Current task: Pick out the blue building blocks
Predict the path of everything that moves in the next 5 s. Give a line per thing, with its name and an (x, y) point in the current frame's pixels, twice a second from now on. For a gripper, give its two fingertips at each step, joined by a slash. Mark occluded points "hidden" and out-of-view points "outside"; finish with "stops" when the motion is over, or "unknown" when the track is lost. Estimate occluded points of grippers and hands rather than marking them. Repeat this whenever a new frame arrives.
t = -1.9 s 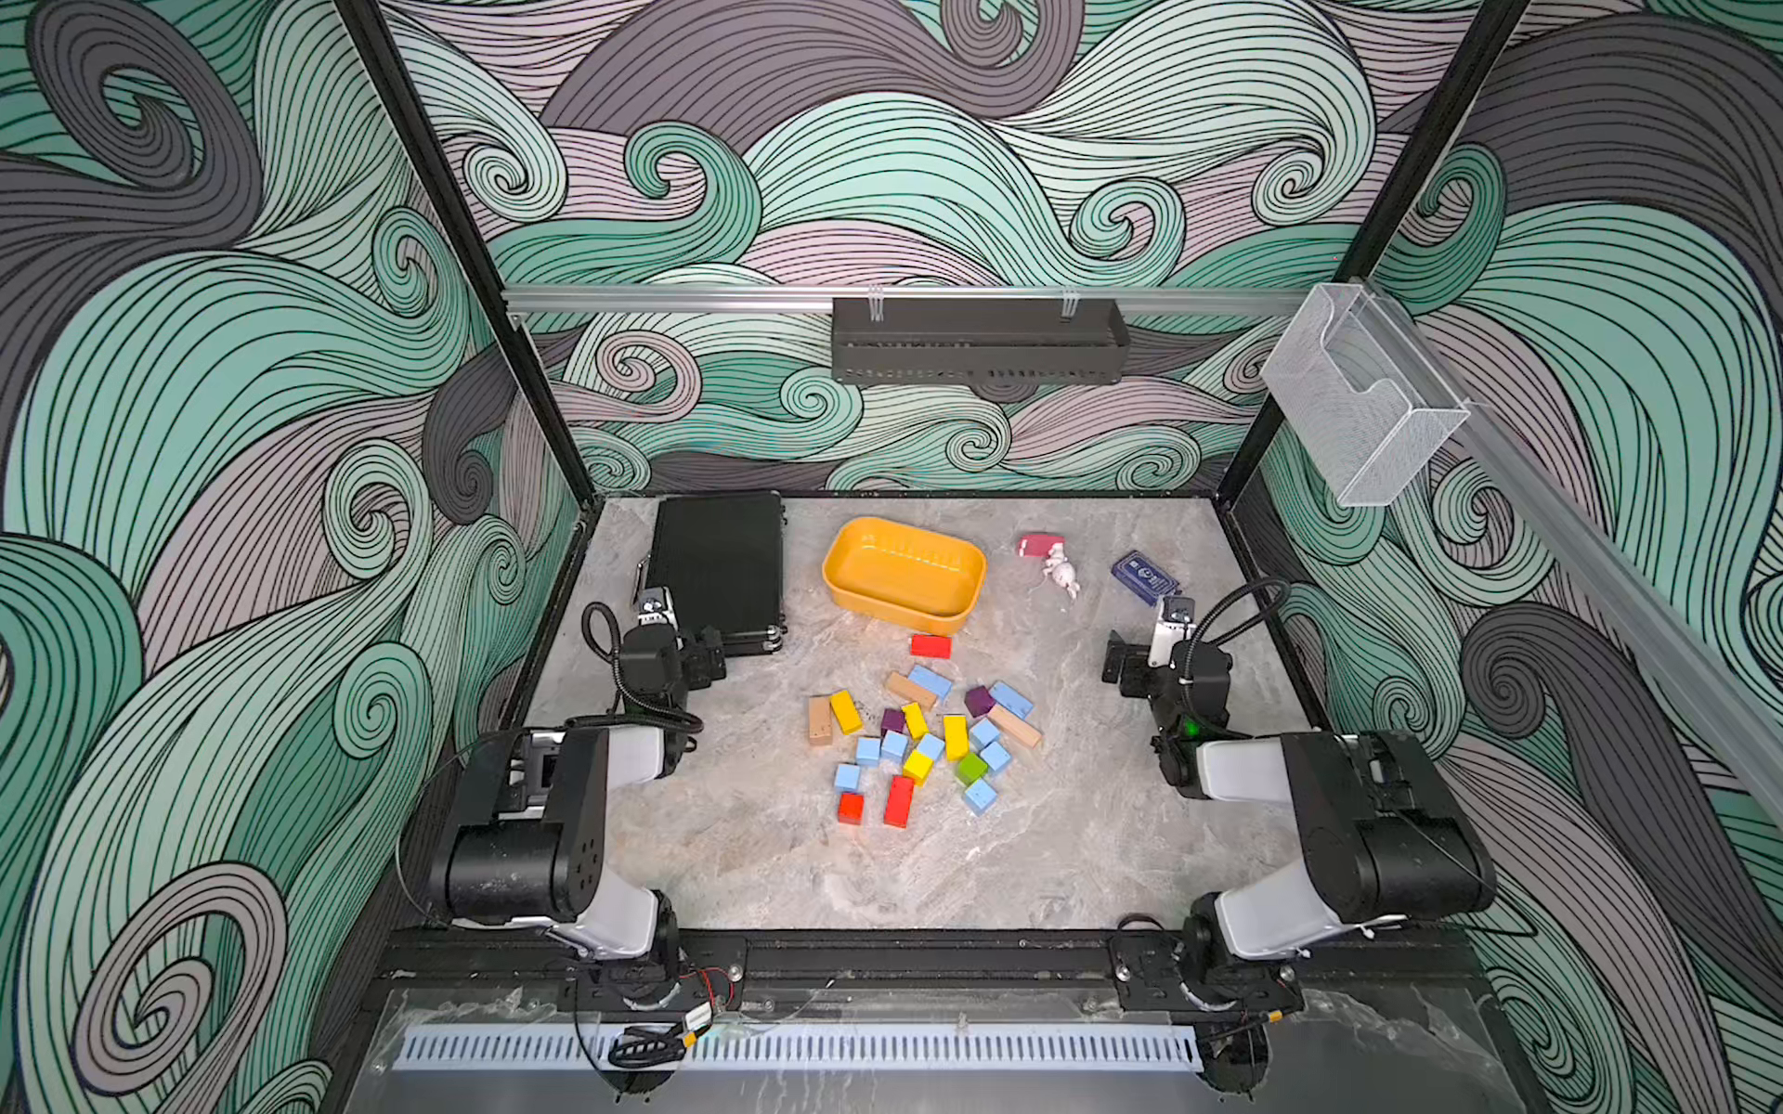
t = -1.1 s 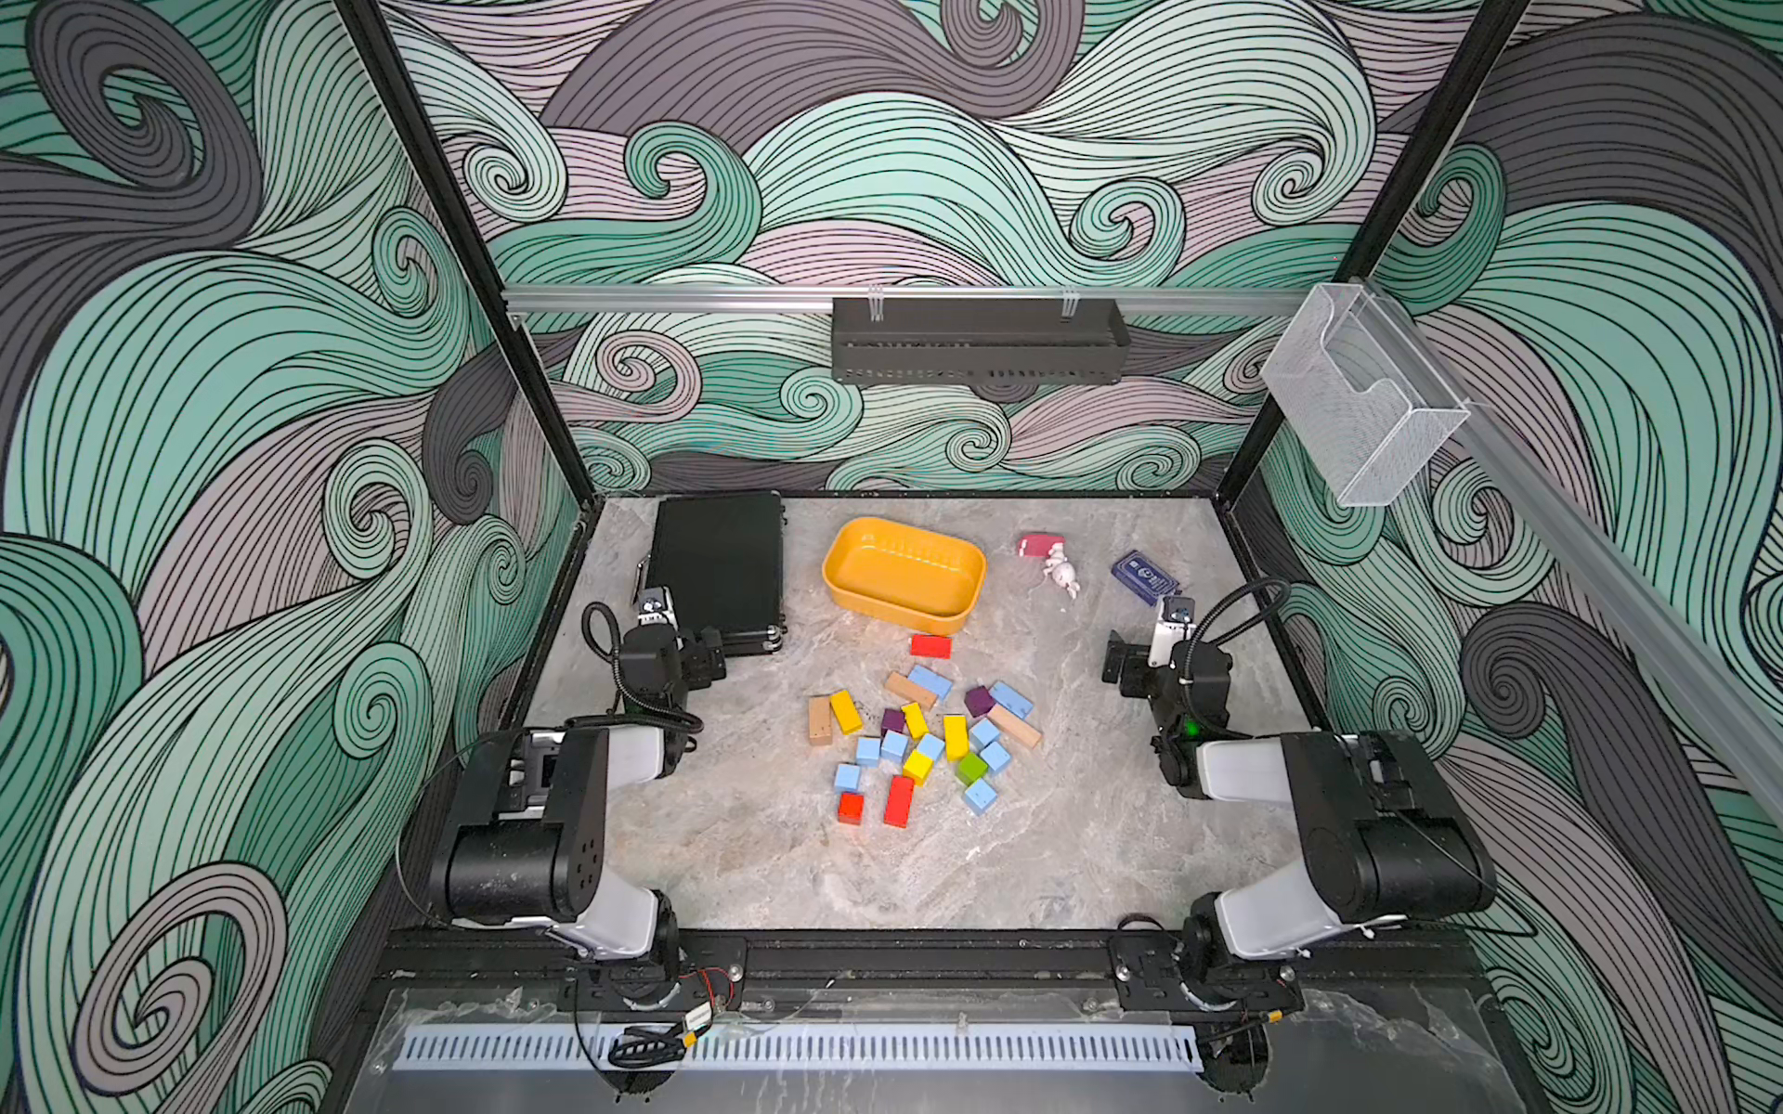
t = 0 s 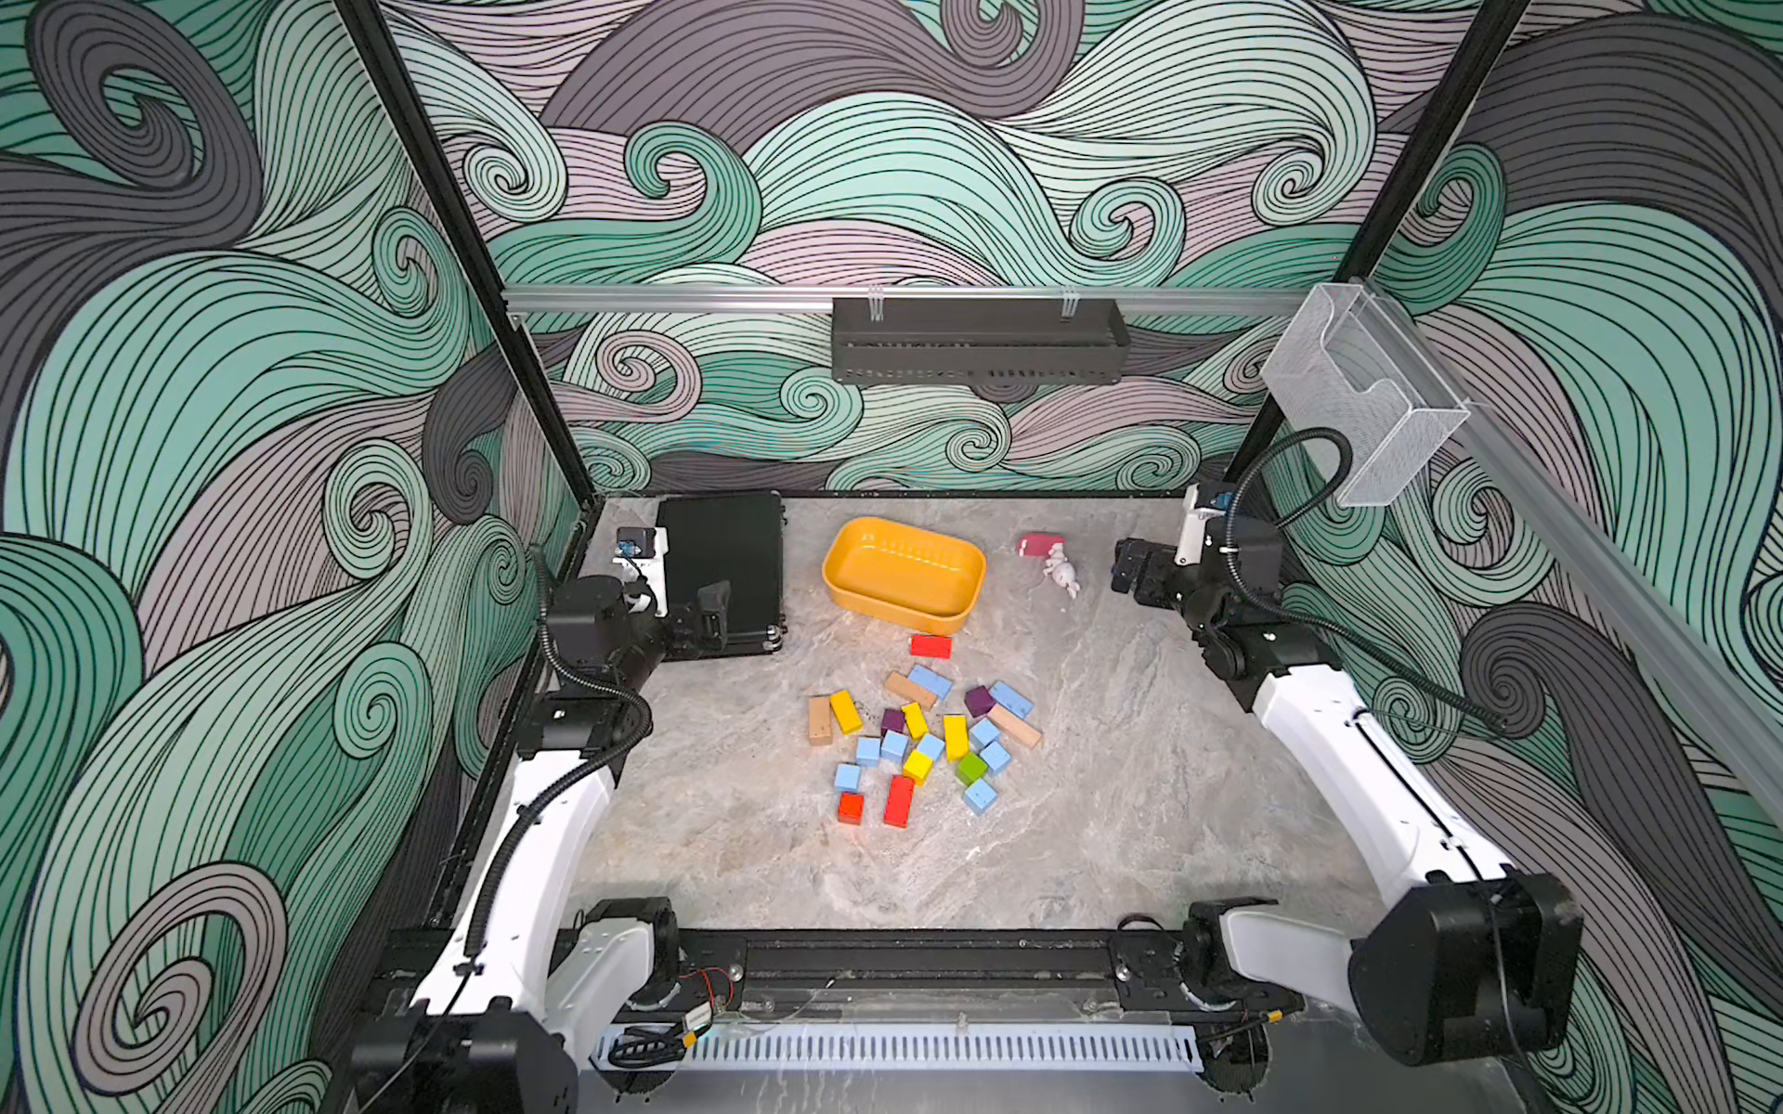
robot's left gripper: (653, 582)/(726, 586) (695, 602)/(763, 620) (756, 637)/(817, 664) (794, 662)/(851, 692) stops
robot's right gripper: (1118, 546)/(1191, 558) (1054, 653)/(1124, 651) (1028, 714)/(1094, 706) (1006, 707)/(1066, 700) (1001, 708)/(1060, 696) (998, 701)/(1058, 689) (1001, 696)/(1056, 684) (1005, 698)/(1053, 687) (1002, 710)/(1048, 697) (1003, 713)/(1034, 702) (998, 706)/(1021, 698)

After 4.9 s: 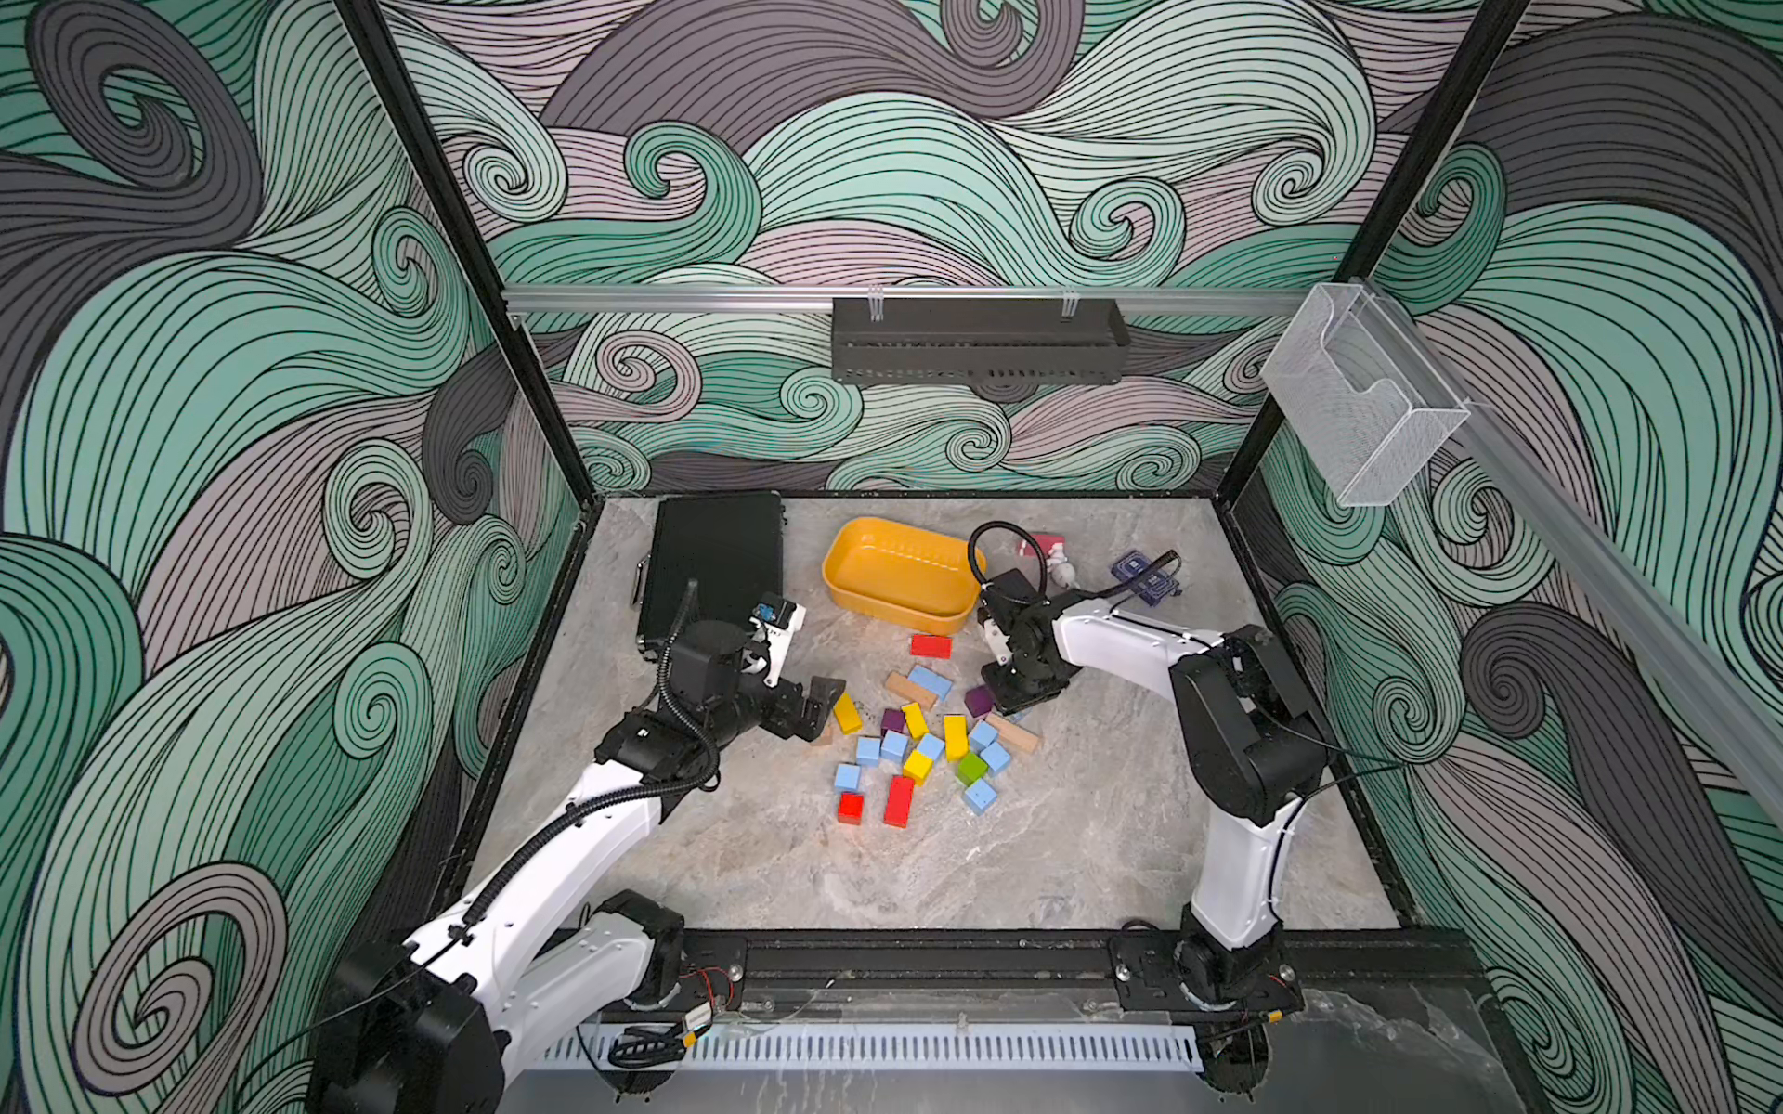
long light blue block: hidden hidden hidden hidden (986, 600) (961, 585) (954, 592) (947, 599) (951, 602) (953, 604) hidden
robot's left gripper: (782, 657)/(842, 686) (779, 657)/(840, 685) (776, 652)/(838, 679) (768, 606)/(835, 634) (763, 606)/(831, 632) (763, 616)/(829, 639) (756, 616)/(823, 638) (752, 627)/(818, 647) (749, 632)/(815, 653) stops
robot's right gripper: (997, 707)/(1022, 698) (1002, 707)/(1020, 701) (1012, 714)/(1029, 708) (1013, 670)/(1032, 666) (974, 600)/(992, 597) (944, 571)/(961, 569) (939, 569)/(956, 565) (938, 588)/(954, 584) (944, 594)/(960, 588) (952, 606)/(968, 599) (940, 609)/(971, 597)

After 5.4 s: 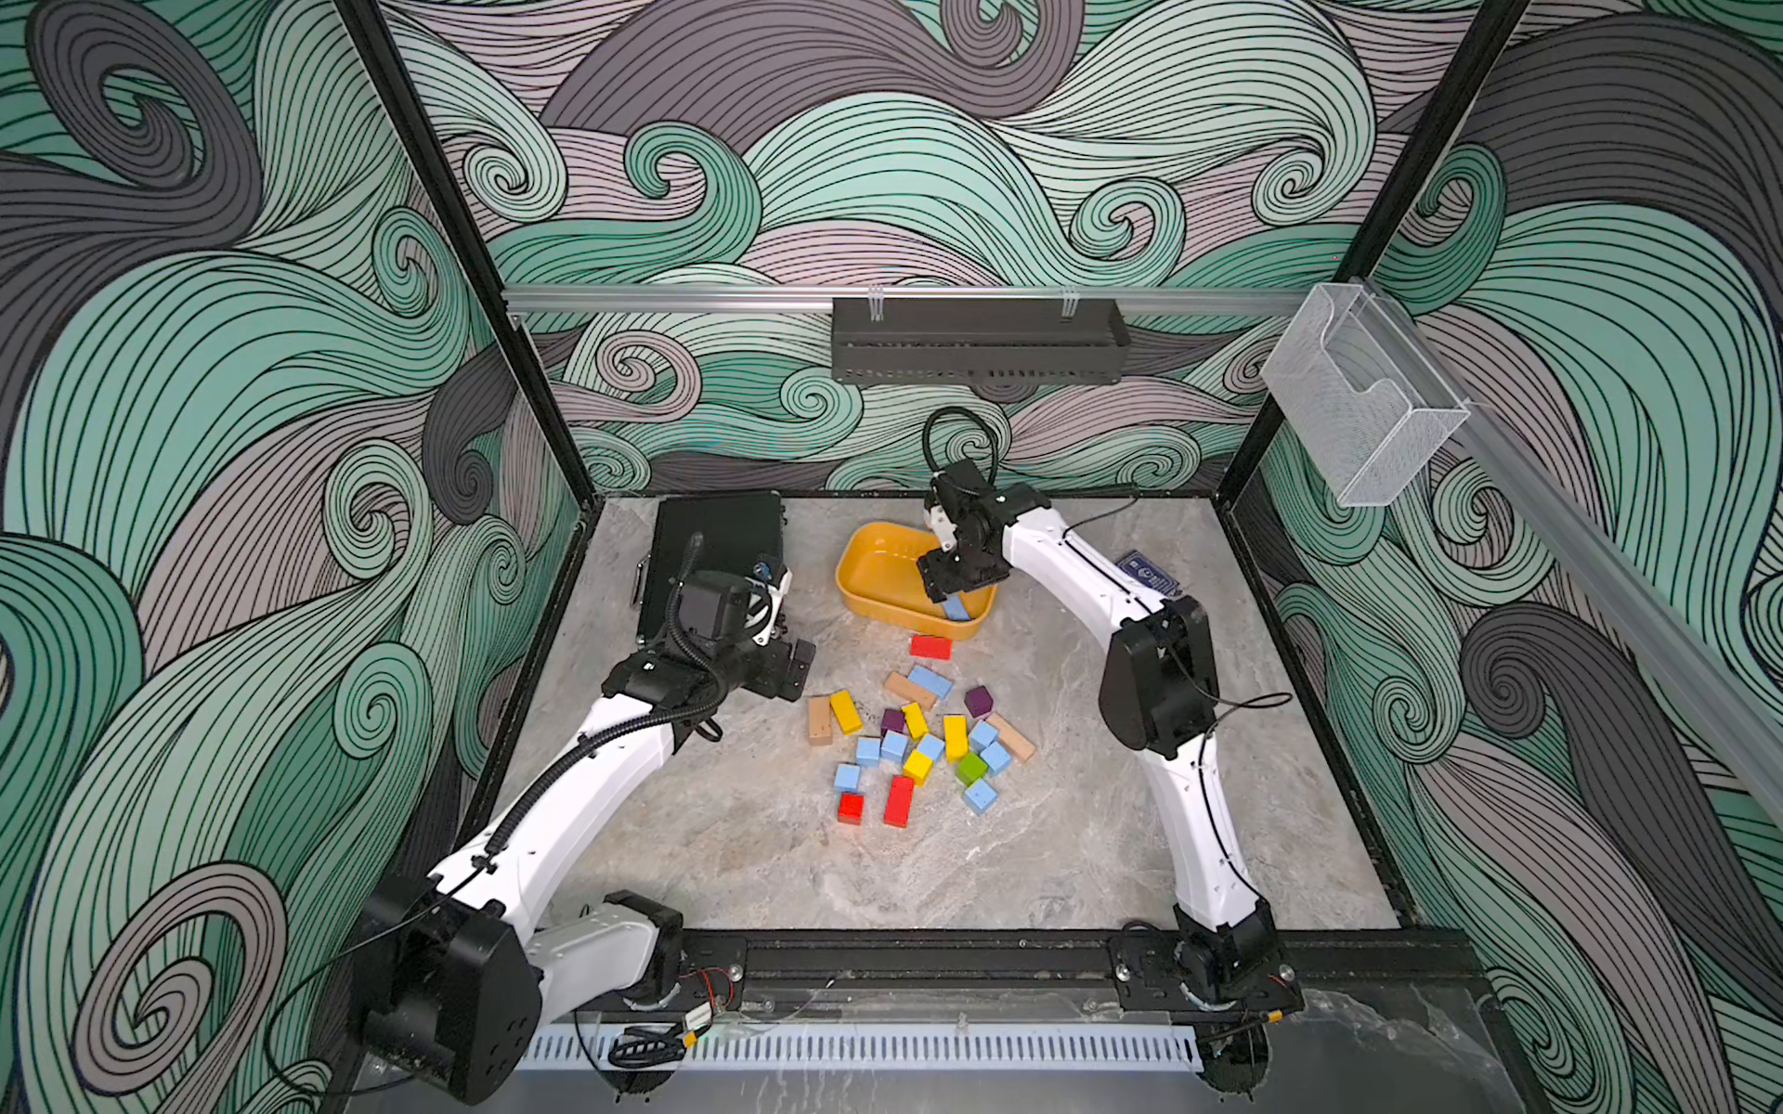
robot's left gripper: (744, 630)/(810, 654) (745, 610)/(812, 642) (767, 633)/(826, 681) (780, 684)/(833, 735) (798, 714)/(847, 765) (796, 712)/(846, 761) (788, 706)/(841, 754) (782, 703)/(837, 751) (780, 693)/(836, 741) (763, 655)/(827, 696) (748, 623)/(819, 658)
robot's right gripper: (930, 591)/(972, 577) (950, 588)/(1012, 569) (980, 683)/(1045, 659) (996, 796)/(1058, 771) (973, 803)/(1024, 781) (968, 811)/(1009, 792) (961, 805)/(994, 787) (971, 805)/(996, 790) (975, 801)/(993, 791) (964, 777)/(982, 768) (959, 720)/(977, 713)

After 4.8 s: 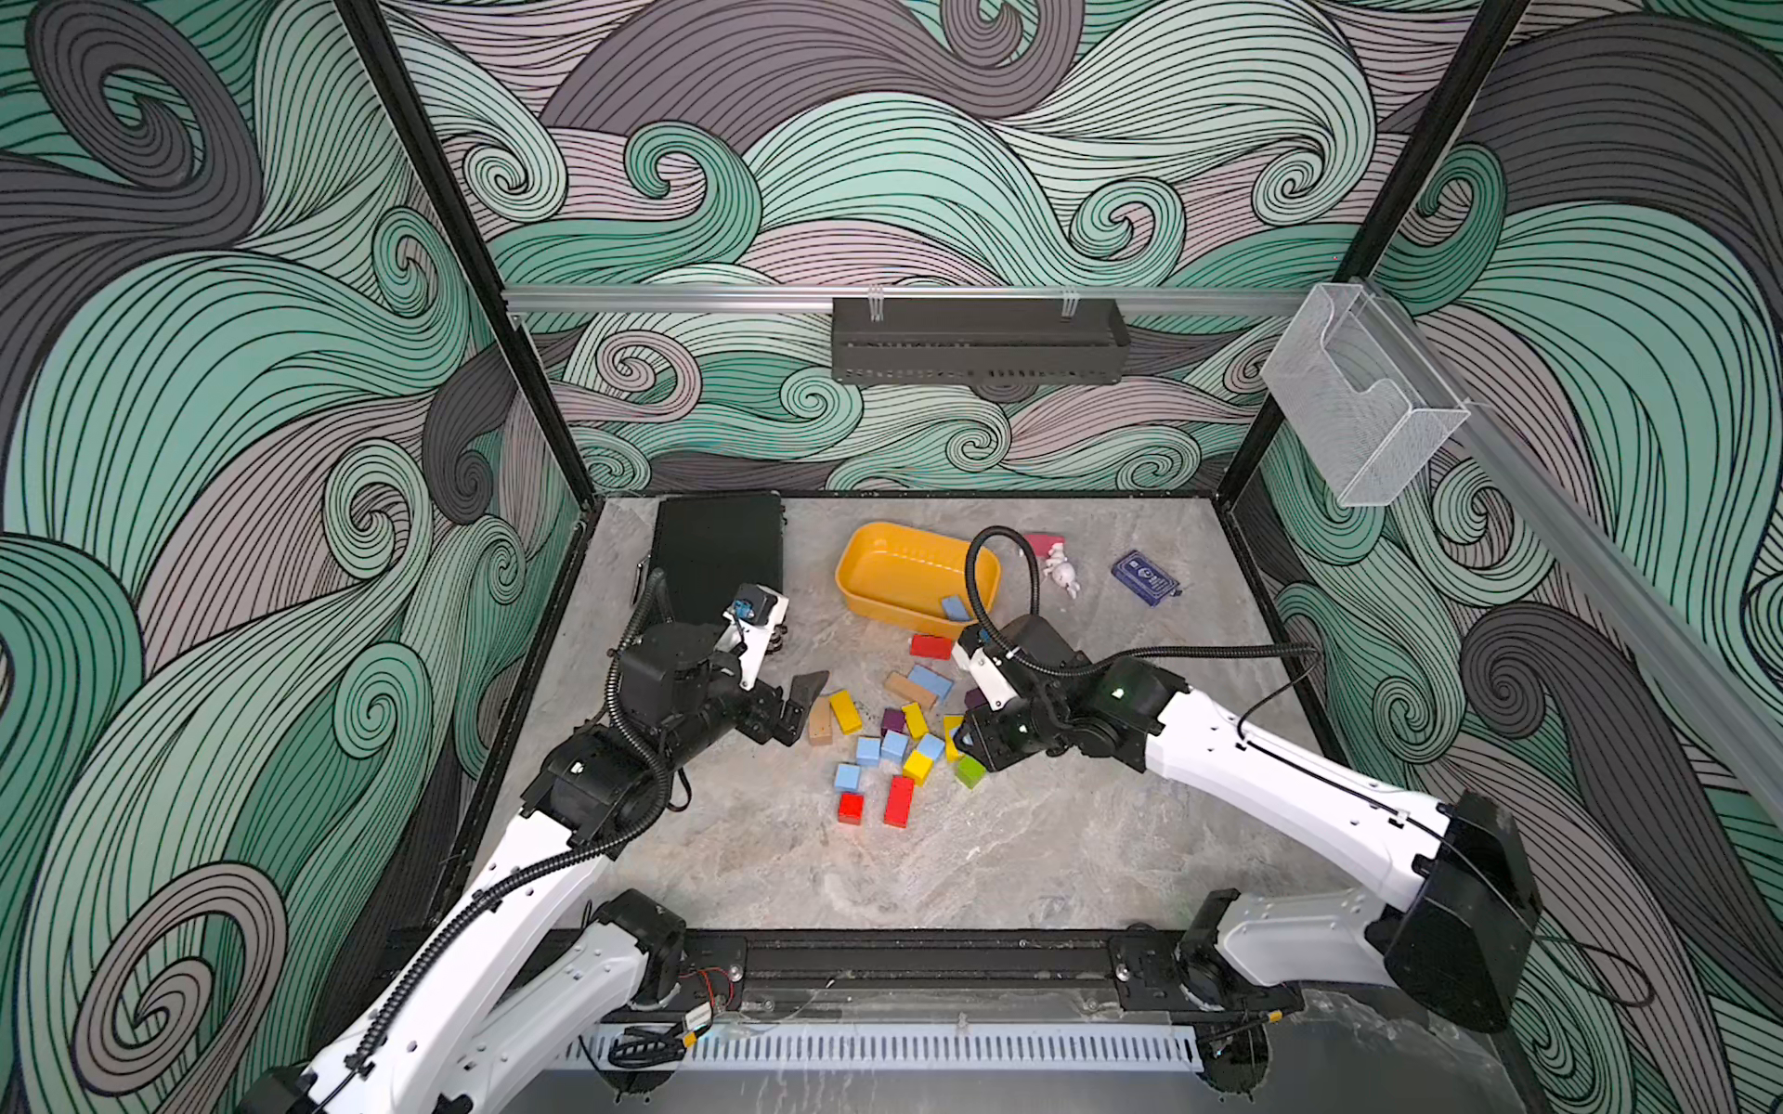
robot's left gripper: (757, 636)/(825, 674) (751, 607)/(822, 640) (770, 602)/(839, 629) (778, 598)/(844, 618) (791, 600)/(853, 619) (792, 606)/(854, 624) (789, 609)/(851, 627) (780, 605)/(845, 624) (770, 600)/(837, 621) (769, 600)/(835, 630) (779, 629)/(839, 670)
robot's right gripper: (959, 741)/(977, 733) (960, 679)/(979, 673) (942, 601)/(961, 596) (943, 567)/(961, 564) (940, 564)/(957, 561) (939, 574)/(956, 571) (937, 581)/(954, 577) (935, 587)/(957, 582) (929, 567)/(963, 561) (938, 555)/(992, 545) (955, 590)/(1019, 576)

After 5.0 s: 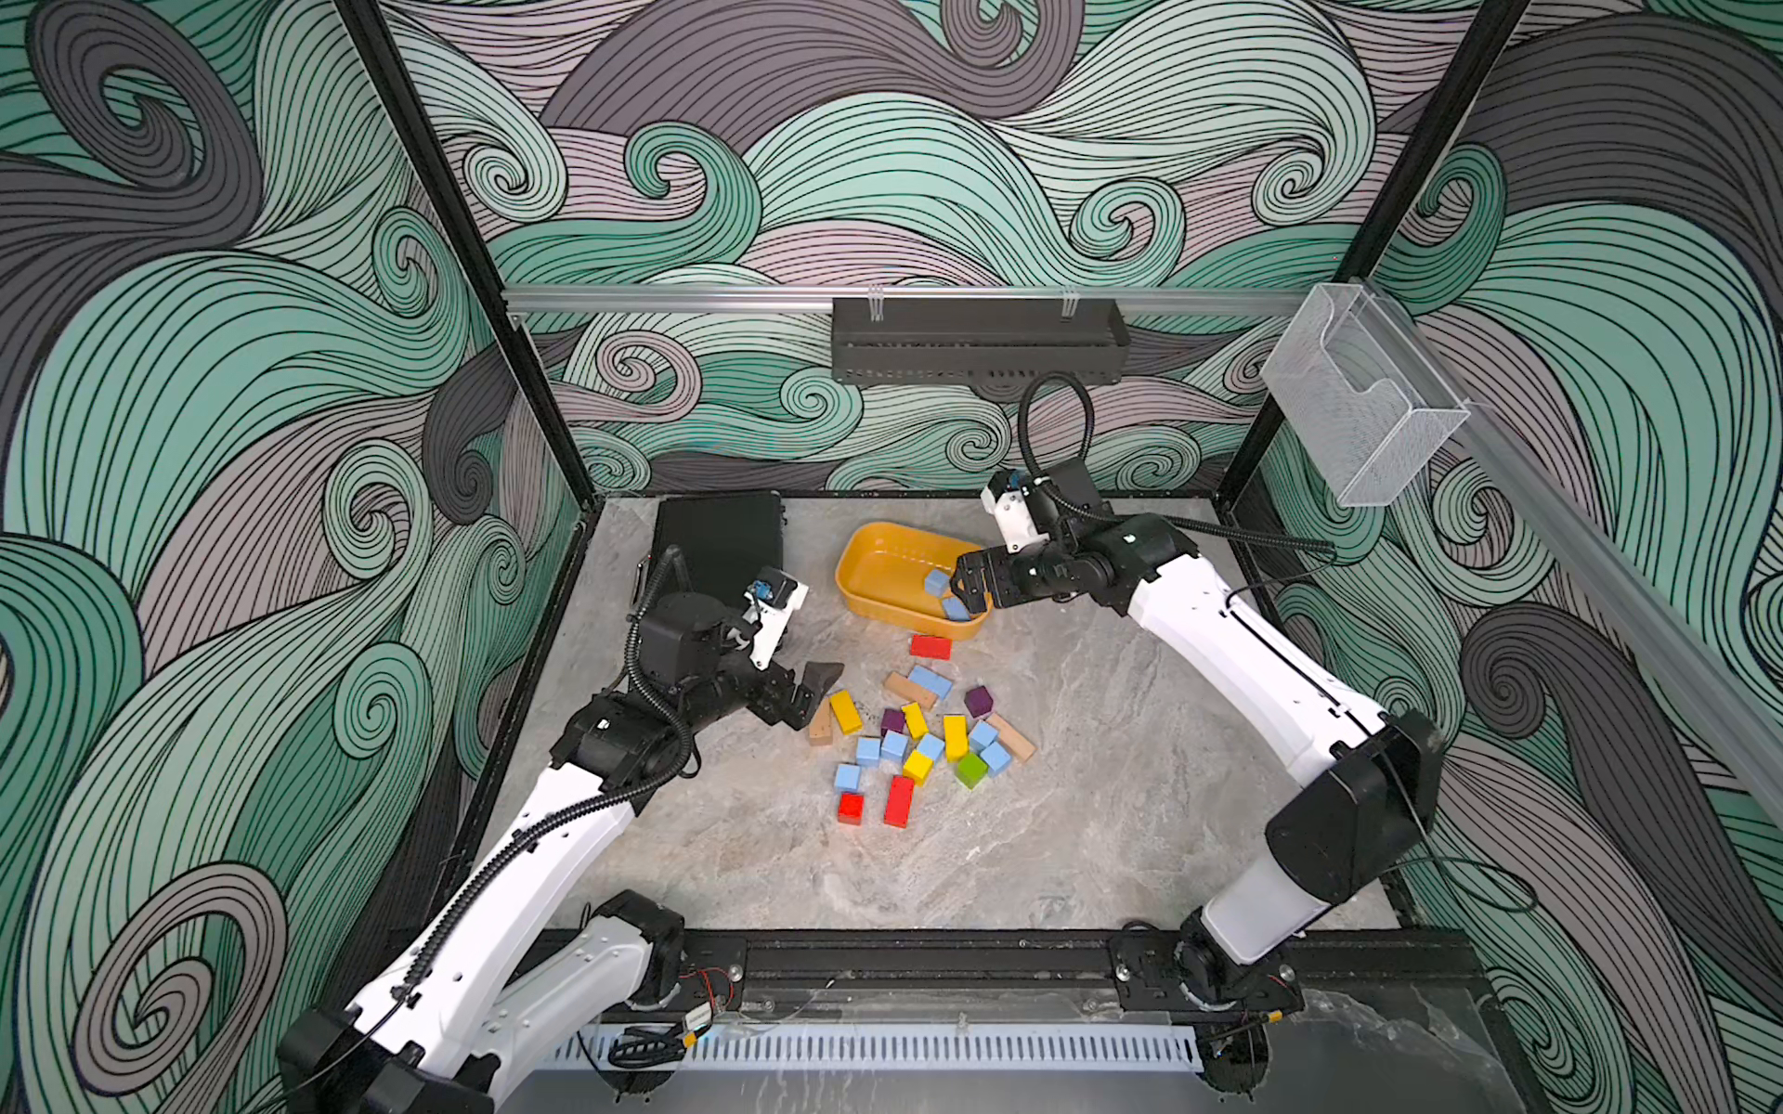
robot's left gripper: (778, 626)/(839, 667) (784, 662)/(840, 706) (788, 691)/(841, 737) (791, 710)/(843, 754) (793, 711)/(846, 755) (787, 710)/(842, 751) (785, 709)/(840, 749) (784, 704)/(840, 744) (777, 663)/(838, 703) (760, 635)/(828, 667) (769, 609)/(838, 638)
robot's right gripper: (953, 586)/(1017, 573) (988, 676)/(1054, 660) (1006, 754)/(1062, 741) (993, 769)/(1041, 758) (989, 777)/(1027, 768) (986, 778)/(1020, 769) (982, 765)/(1010, 756) (984, 761)/(1003, 755) (985, 730)/(1004, 724) (971, 645)/(991, 639) (962, 592)/(982, 587)

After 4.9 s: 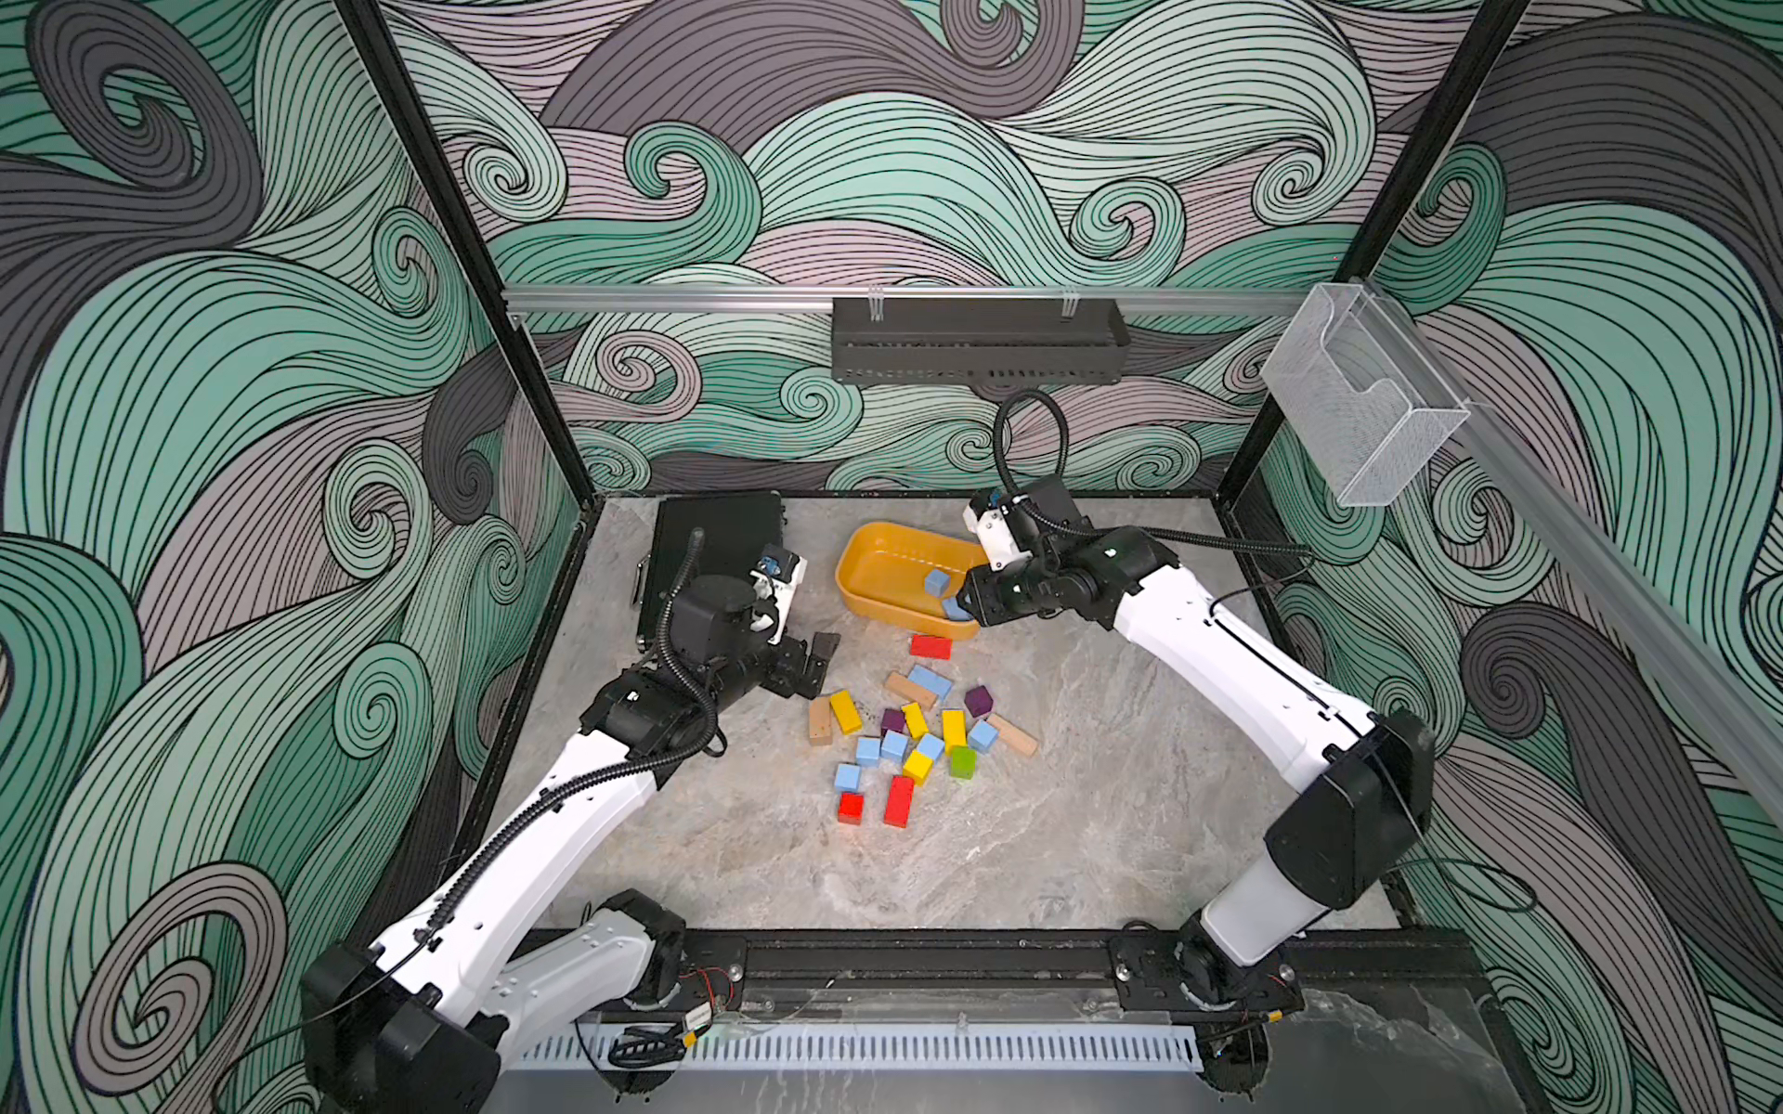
robot's left gripper: (767, 609)/(836, 638) (776, 604)/(844, 632) (786, 594)/(852, 619) (789, 601)/(853, 625) (787, 607)/(851, 630) (786, 613)/(850, 636) (782, 611)/(846, 635) (774, 605)/(841, 630) (758, 611)/(828, 638) (744, 648)/(816, 664) (754, 703)/(827, 713)
robot's right gripper: (962, 600)/(982, 595) (958, 565)/(978, 561) (956, 568)/(974, 564) (955, 574)/(973, 571) (956, 582)/(973, 579) (953, 584)/(972, 581) (943, 591)/(976, 586) (931, 564)/(981, 558) (929, 562)/(989, 553) (953, 617)/(1013, 605) (968, 694)/(1024, 680)

